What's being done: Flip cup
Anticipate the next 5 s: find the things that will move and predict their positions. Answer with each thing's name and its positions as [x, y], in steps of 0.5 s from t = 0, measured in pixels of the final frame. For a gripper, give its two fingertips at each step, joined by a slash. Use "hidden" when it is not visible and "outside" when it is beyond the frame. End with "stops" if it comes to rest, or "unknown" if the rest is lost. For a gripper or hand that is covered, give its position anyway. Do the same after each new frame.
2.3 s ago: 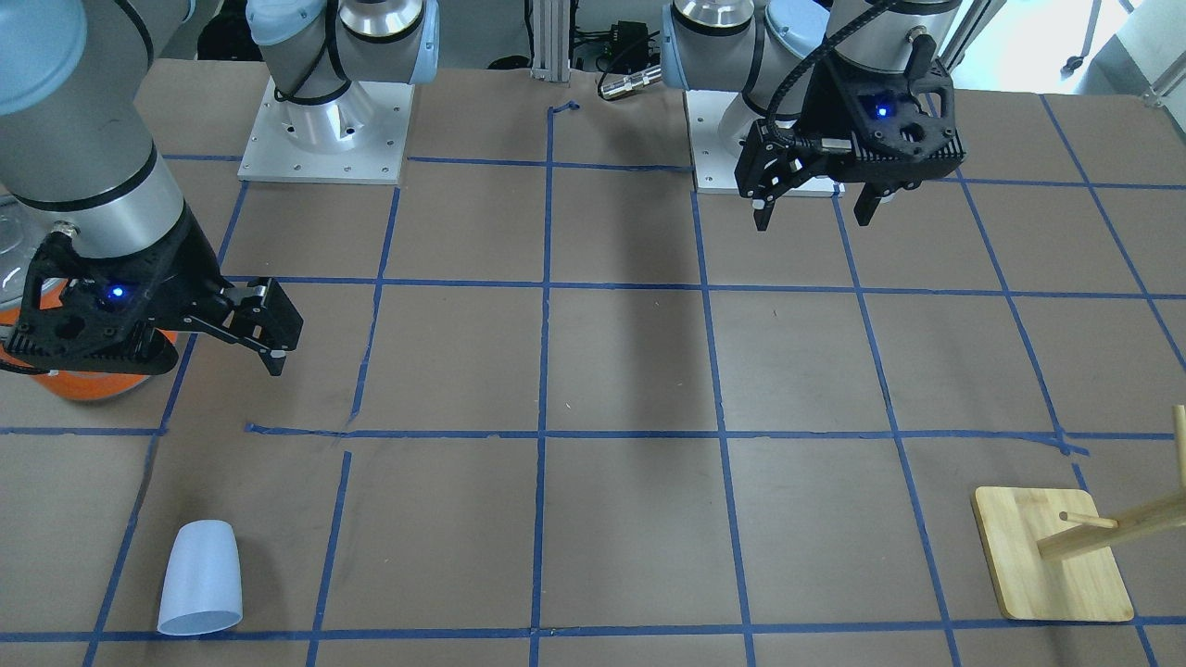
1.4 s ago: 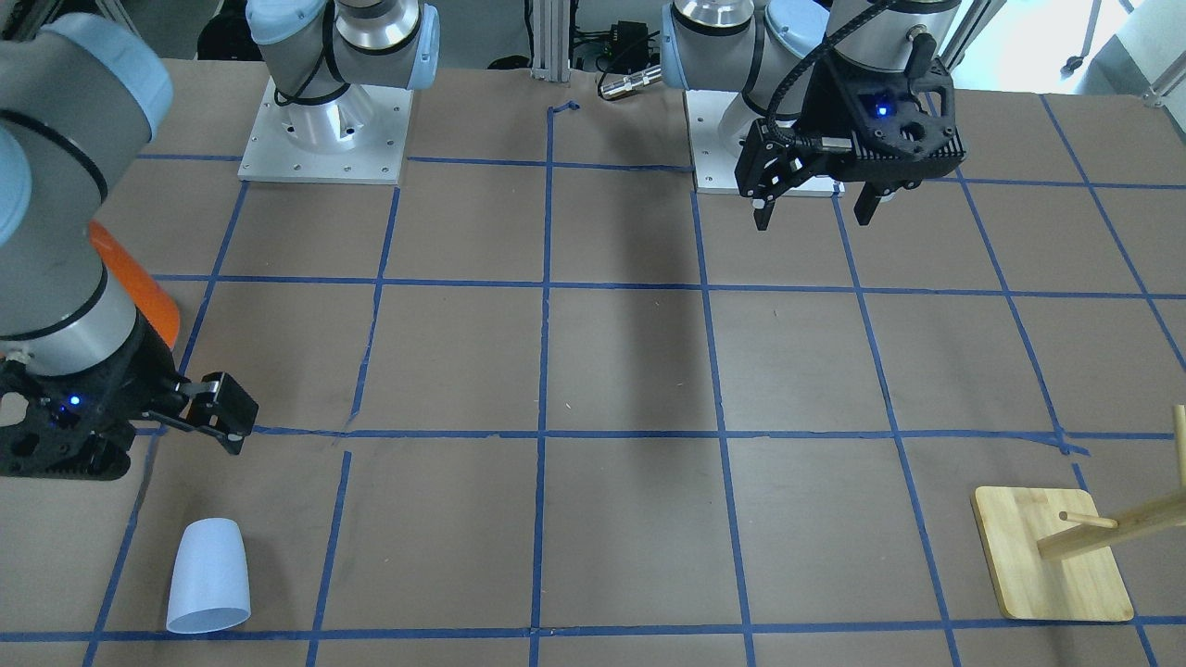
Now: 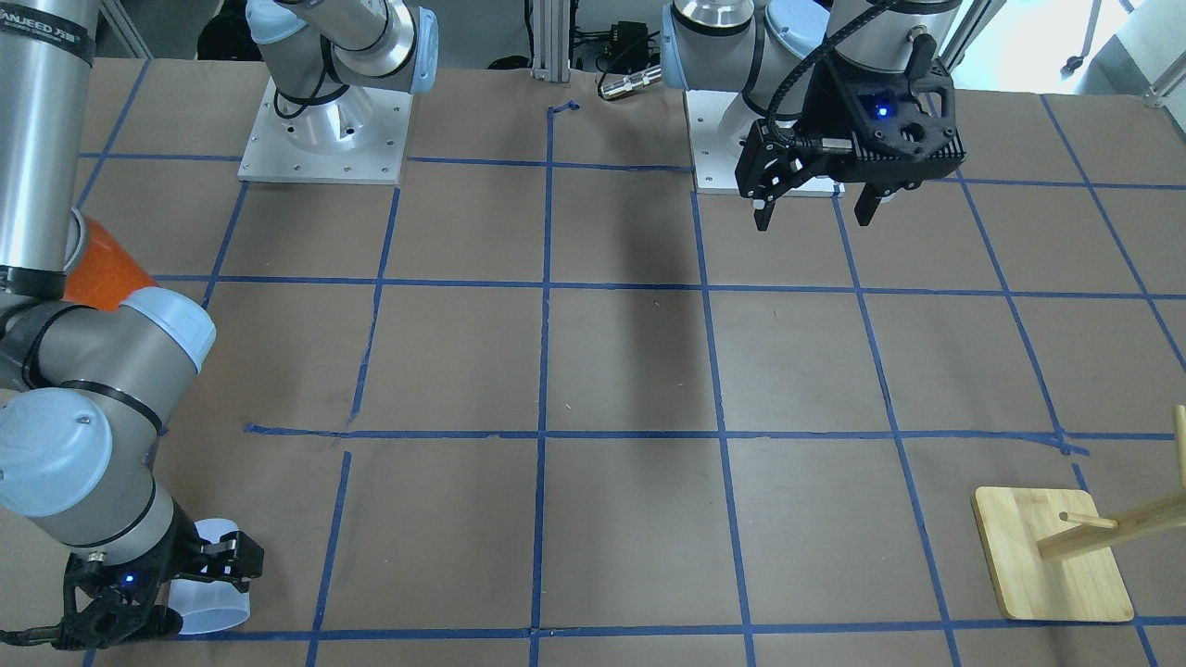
light blue cup: [208, 576] [209, 575] [211, 575] [215, 569] [223, 560] [233, 549] [324, 518] [424, 489] [523, 460] [567, 449] [583, 447]
robot's right gripper: [241, 584]/[152, 595] [244, 595]/[157, 608] [248, 599]/[162, 612] [242, 603]/[177, 613] [222, 605]/[195, 609] [248, 579]/[222, 584] [348, 539]/[324, 550] [493, 490]/[475, 507] [571, 457]/[564, 477] [599, 437]/[597, 456] [614, 441]/[613, 460]

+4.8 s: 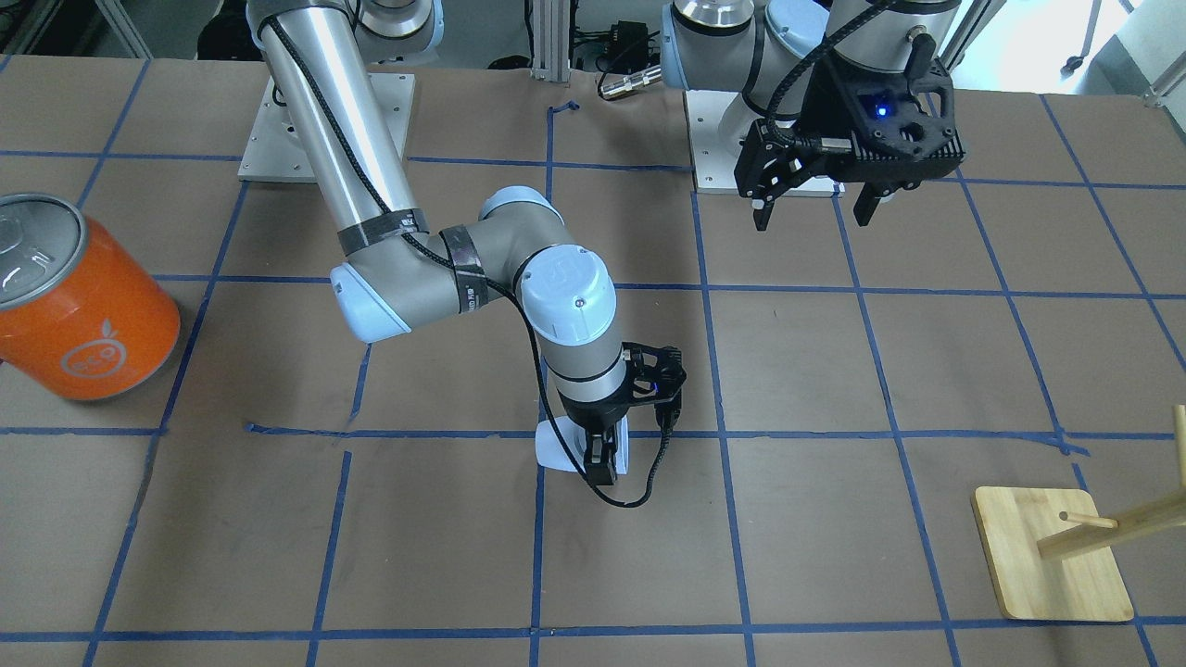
light blue cup: [582, 446] [585, 448] [589, 448] [592, 448] [593, 448] [593, 448] [593, 448] [593, 448] [610, 456] [669, 482] [729, 508]
robot's left gripper: [853, 223]/[761, 227] [853, 223]/[762, 228] [851, 224]/[760, 228] [853, 224]/[761, 228] [862, 237]/[772, 240] [807, 342]/[732, 336] [722, 433]/[662, 426] [648, 457]/[603, 448] [615, 468]/[592, 463] [618, 475]/[613, 474] [691, 512]/[687, 512]
robot's right gripper: [613, 440]/[612, 459] [612, 442]/[612, 461] [612, 439]/[612, 462] [611, 417]/[610, 479] [587, 409]/[580, 475] [498, 377]/[468, 450] [420, 312]/[354, 377] [383, 241]/[294, 291] [325, 215]/[226, 251] [303, 221]/[196, 245] [302, 226]/[195, 236]

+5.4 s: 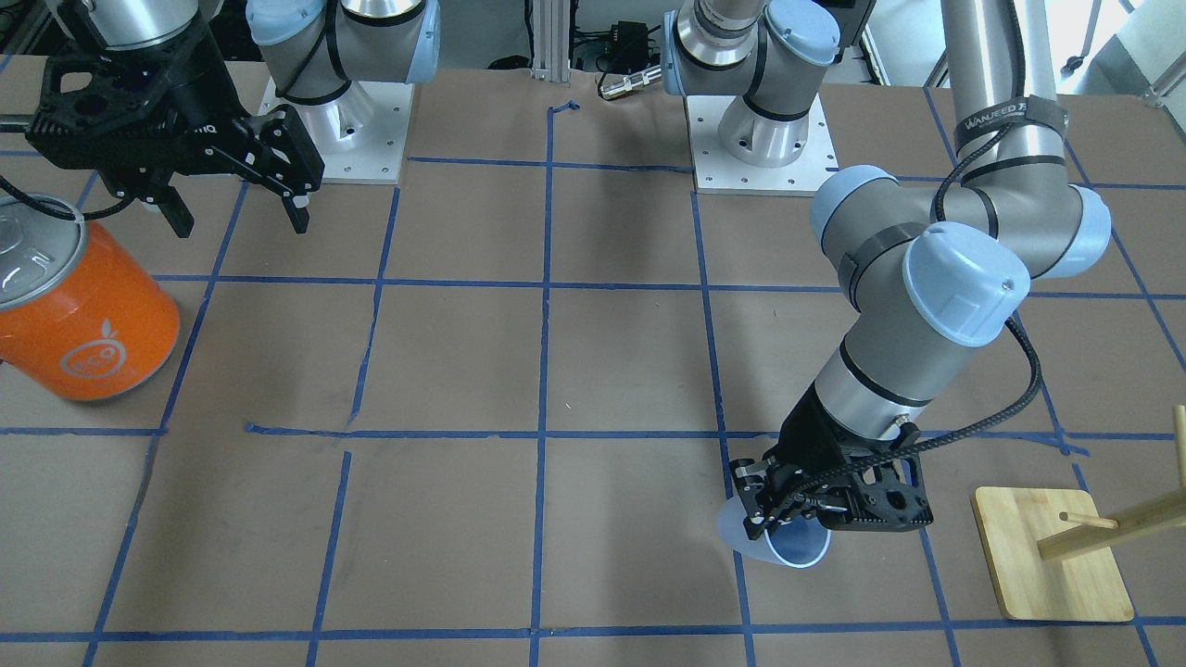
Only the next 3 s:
light blue cup: [775, 528] [808, 532] [842, 536] [866, 538] [859, 531] [852, 524] [847, 519]
robot's left gripper: [771, 538]/[765, 538] [819, 553]/[814, 552] [826, 550]/[821, 549] [830, 540]/[824, 539] [827, 538]/[820, 537] [861, 518]/[791, 510] [872, 413]/[785, 399]

